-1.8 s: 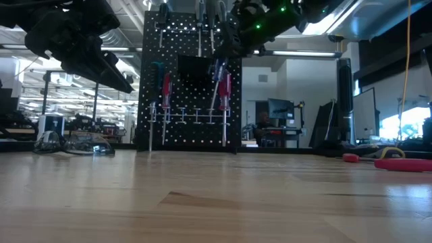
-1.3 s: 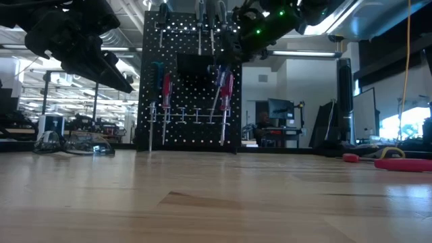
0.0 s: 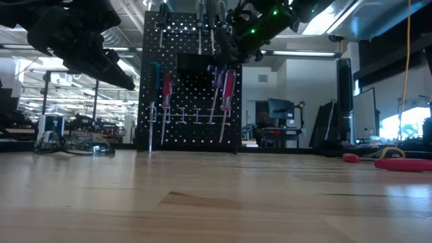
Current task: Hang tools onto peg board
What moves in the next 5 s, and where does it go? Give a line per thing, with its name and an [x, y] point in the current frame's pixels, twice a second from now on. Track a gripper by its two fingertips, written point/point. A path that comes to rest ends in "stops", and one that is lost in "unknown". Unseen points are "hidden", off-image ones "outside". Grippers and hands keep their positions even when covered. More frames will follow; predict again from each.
blue-handled screwdriver: [216, 91] [214, 99] [212, 102] stops
robot's left gripper: [134, 86]/[129, 84] [135, 84]/[130, 82] [135, 84]/[130, 82] [135, 85]/[130, 83] [135, 84]/[130, 82] [136, 85]/[132, 83] [137, 84]/[133, 82] [141, 79]/[138, 74] [142, 108]/[137, 107] [143, 108]/[137, 107] [146, 106]/[140, 105]
robot's right gripper: [214, 66]/[220, 67] [211, 76]/[217, 77] [207, 76]/[217, 77] [219, 69]/[228, 70] [234, 78]/[242, 77] [223, 86]/[232, 85] [243, 70]/[249, 70] [308, 89]/[306, 91] [408, 108]/[396, 110] outside outside

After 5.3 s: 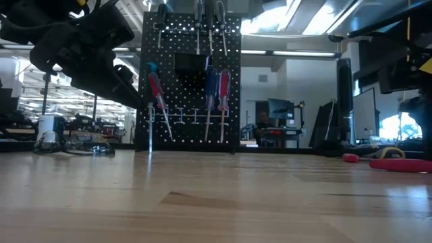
large red T-handle hex key: [402, 165] [396, 164] [391, 164] [358, 141] [308, 93] [260, 43] [253, 36] [246, 30] [234, 25] [216, 23] [190, 12]
robot's left gripper: [146, 106]/[140, 105] [145, 106]/[140, 105] [145, 107]/[139, 106] [155, 90]/[149, 87] [196, 33]/[191, 31] [210, 39]/[203, 42] [239, 29]/[231, 32] [247, 16]/[239, 19] [246, 11]/[242, 11] [233, 19]/[230, 19] outside
robot's right gripper: outside/[429, 176] [415, 167]/[400, 158] [414, 181]/[402, 175] [397, 168]/[390, 165] [289, 73]/[286, 77] [278, 52]/[269, 62] [255, 26]/[248, 39] [252, 13]/[245, 28] [249, 13]/[242, 26] [278, 16]/[263, 46] [283, 11]/[277, 30]

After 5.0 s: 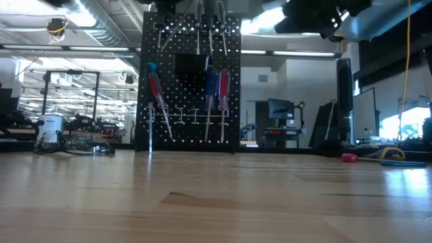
large red T-handle hex key: [190, 12] [185, 18] [182, 15] [182, 14] [182, 13] [185, 11] [183, 7] [182, 7] [180, 13] [179, 14] [187, 25]
robot's left gripper: outside outside outside outside outside [137, 27]/[126, 12] [119, 82]/[109, 72] [125, 85]/[116, 78] [131, 87]/[124, 83] stops
robot's right gripper: [283, 11]/[277, 30] outside/[232, 16] outside outside outside outside outside outside [181, 7]/[183, 8] [180, 5]/[182, 7] outside

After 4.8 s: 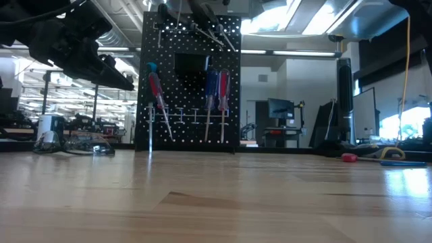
large red T-handle hex key: [180, 7] [196, 52] [210, 99] [215, 146] [216, 155] stops
robot's left gripper: [133, 87]/[126, 84] [133, 87]/[126, 84] [133, 86]/[126, 85] [135, 88]/[128, 87] [134, 88]/[128, 87] [134, 88]/[128, 87] [135, 88]/[129, 88] [137, 89]/[131, 88] [136, 92]/[131, 91] stops
robot's right gripper: outside outside [216, 101]/[216, 100] [210, 135]/[210, 130] [219, 74]/[217, 73] [196, 9]/[204, 11] outside outside [206, 10]/[217, 12] [220, 13]/[231, 10] [217, 8]/[228, 5]

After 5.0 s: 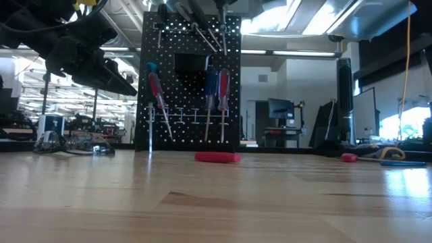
dark-handled screwdriver: [205, 22] [205, 22] [206, 23] [209, 23] [210, 23] [210, 24] [210, 24] [211, 24] [213, 23] stops
robot's right gripper: [217, 8]/[228, 5] outside [193, 12]/[205, 11] [203, 13]/[215, 11] [202, 10]/[214, 6] outside [181, 11]/[193, 9] [184, 12]/[196, 11] [190, 14]/[202, 11] [184, 6]/[197, 3] outside

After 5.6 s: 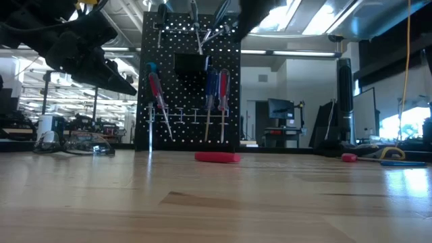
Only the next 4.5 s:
large red T-handle hex key: [217, 157] [217, 157] [217, 157] [217, 156] [215, 151] [214, 146] [203, 100] [193, 70] [187, 52] [188, 48]
robot's left gripper: [136, 92]/[131, 90] [156, 84]/[152, 81] [190, 115]/[186, 117] [206, 141]/[202, 146] [213, 158]/[209, 161] [210, 156]/[208, 157] [194, 103]/[191, 100] [180, 58]/[177, 50] [179, 51]/[175, 42] [179, 48]/[174, 38]
robot's right gripper: [234, 40]/[238, 36] [264, 87]/[268, 84] [253, 96]/[258, 99] [256, 116]/[260, 116] [256, 117]/[260, 116] [256, 117]/[260, 116] [241, 69]/[242, 73] [211, 41]/[208, 32] [200, 40]/[197, 24] [197, 35]/[195, 24]

